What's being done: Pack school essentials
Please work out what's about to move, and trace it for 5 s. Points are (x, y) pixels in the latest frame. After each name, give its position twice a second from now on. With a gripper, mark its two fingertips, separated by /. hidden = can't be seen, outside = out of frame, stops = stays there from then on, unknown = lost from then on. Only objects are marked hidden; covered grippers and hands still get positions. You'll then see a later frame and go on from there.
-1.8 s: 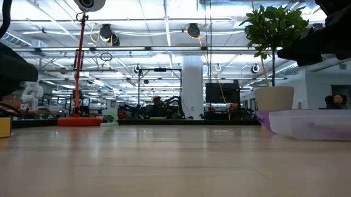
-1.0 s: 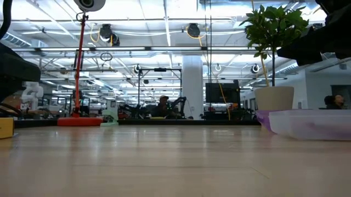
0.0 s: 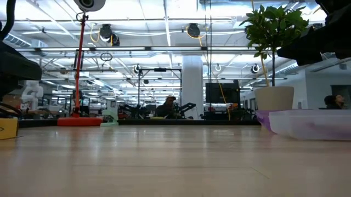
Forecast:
green and yellow marker box: (8, 129) (8, 129) (22, 129) (30, 129) (30, 129) (31, 129) (47, 129) (76, 129) (80, 129) (84, 129) (85, 129)
robot's left gripper: outside outside outside/(20, 138) (29, 112)/(60, 111) outside/(0, 94) outside (5, 124)/(3, 123) (122, 76)/(124, 70) (68, 99)/(69, 100) (53, 120)/(55, 119) (51, 111)/(52, 108)
robot's right gripper: (290, 45)/(278, 51) (290, 45)/(278, 51) (290, 45)/(278, 51) (269, 32)/(262, 40) (254, 28)/(251, 37) (255, 27)/(251, 36) (256, 28)/(251, 36) (231, 37)/(230, 42) (160, 55)/(161, 55) (122, 98)/(122, 90) (136, 121)/(129, 92)

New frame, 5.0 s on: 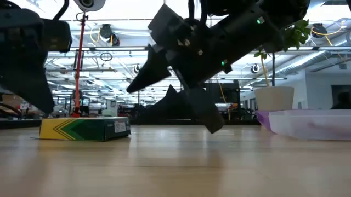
green and yellow marker box: (85, 129) (85, 129) (88, 128) (87, 128) (85, 128) (84, 128) (83, 128) (82, 129) (78, 124) stops
robot's left gripper: (51, 111)/(52, 108) (67, 114)/(66, 114) (65, 125)/(64, 125) (62, 126)/(61, 126) (60, 127)/(59, 127) (59, 127)/(59, 128) (59, 128)/(59, 128) (60, 130)/(60, 130) (60, 128)/(60, 127) (66, 109)/(66, 106) (49, 120)/(49, 118)
robot's right gripper: (136, 121)/(129, 92) (131, 119)/(120, 91) (132, 123)/(120, 94) (127, 135)/(112, 103) (134, 125)/(113, 97) (124, 128)/(103, 100) (126, 137)/(106, 110) (115, 142)/(96, 114) (108, 132)/(95, 108) (104, 130)/(96, 115) (107, 133)/(97, 115)

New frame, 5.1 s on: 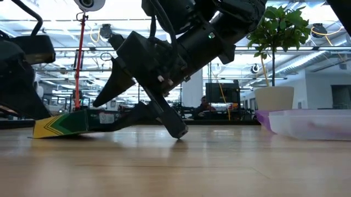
green and yellow marker box: (77, 123) (80, 127) (81, 127) (80, 128) (79, 129) (82, 129) (87, 129) (89, 128) (89, 126) (90, 127) (92, 129)
robot's left gripper: (49, 123)/(49, 122) (51, 123)/(51, 122) (51, 127)/(52, 126) (51, 131)/(52, 129) (56, 112)/(56, 108) (42, 130)/(43, 127) (60, 132)/(61, 129) (58, 134)/(59, 131) (58, 135)/(60, 133) (56, 136)/(58, 135) (56, 136)/(57, 135)
robot's right gripper: (108, 135)/(97, 113) (120, 130)/(104, 104) (122, 127)/(106, 101) (118, 129)/(103, 106) (119, 135)/(104, 112) (119, 135)/(106, 112) (120, 135)/(107, 113) (125, 139)/(108, 113) (116, 129)/(101, 102) (123, 132)/(107, 105) (139, 131)/(121, 108)

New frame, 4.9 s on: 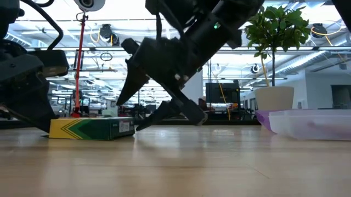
green and yellow marker box: (92, 129) (92, 129) (92, 129) (92, 129) (90, 129) (90, 129) (87, 129) (81, 130) (78, 130) stops
robot's left gripper: (55, 137)/(56, 136) (59, 133)/(60, 132) (77, 95)/(77, 89) (89, 110)/(90, 108) (84, 116)/(85, 115) (81, 116)/(81, 114) (77, 118)/(76, 116) (67, 116)/(64, 112) (72, 100)/(69, 97) (49, 107)/(49, 107) (41, 118)/(41, 118)
robot's right gripper: (136, 128)/(119, 105) (137, 136)/(119, 114) (138, 136)/(127, 117) (153, 133)/(147, 119) (143, 115)/(143, 104) (127, 102)/(133, 102) (124, 99)/(132, 102) (120, 94)/(130, 102) (118, 89)/(124, 98) stops

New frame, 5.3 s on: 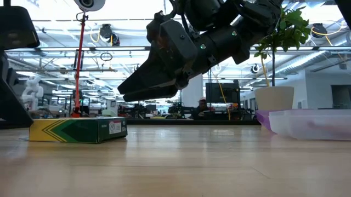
green and yellow marker box: (78, 130) (74, 131) (69, 131) (65, 132) (67, 131) (69, 131) (74, 131) (80, 132) (87, 132) (92, 133) (96, 132)
robot's left gripper: (29, 124)/(29, 124) (48, 117)/(48, 117) (33, 120)/(33, 119) (28, 131)/(28, 131) (38, 110)/(38, 109) outside (23, 142)/(22, 142) (22, 105)/(22, 105) (41, 128)/(40, 128) (50, 129)/(50, 129) (57, 123)/(57, 122)
robot's right gripper: (118, 90)/(124, 98) (117, 88)/(123, 96) (118, 88)/(123, 97) (117, 87)/(124, 99) (119, 91)/(126, 103) (120, 95)/(125, 100) (111, 98)/(121, 106) (109, 103)/(123, 109) (103, 97)/(124, 104) (94, 125)/(119, 127) (100, 132)/(121, 130)

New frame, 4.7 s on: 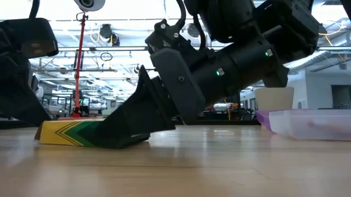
green and yellow marker box: (94, 133) (97, 132) (97, 131) (117, 100) (167, 41) (247, 51) (301, 56) (322, 82) (320, 88) (317, 96) (321, 108)
robot's left gripper: (52, 127)/(52, 127) (62, 123)/(62, 122) (47, 106)/(46, 106) (28, 100)/(28, 100) (44, 93)/(44, 93) (68, 87)/(68, 87) (89, 88)/(89, 88) stops
robot's right gripper: (97, 133)/(122, 130) (101, 131)/(120, 130) (101, 132)/(120, 129) (123, 102)/(134, 103) (177, 34)/(175, 48) (259, 40)/(238, 57) (319, 41)/(287, 61) outside/(318, 83) (343, 74)/(315, 88) (337, 86)/(311, 95) (338, 85)/(310, 97)

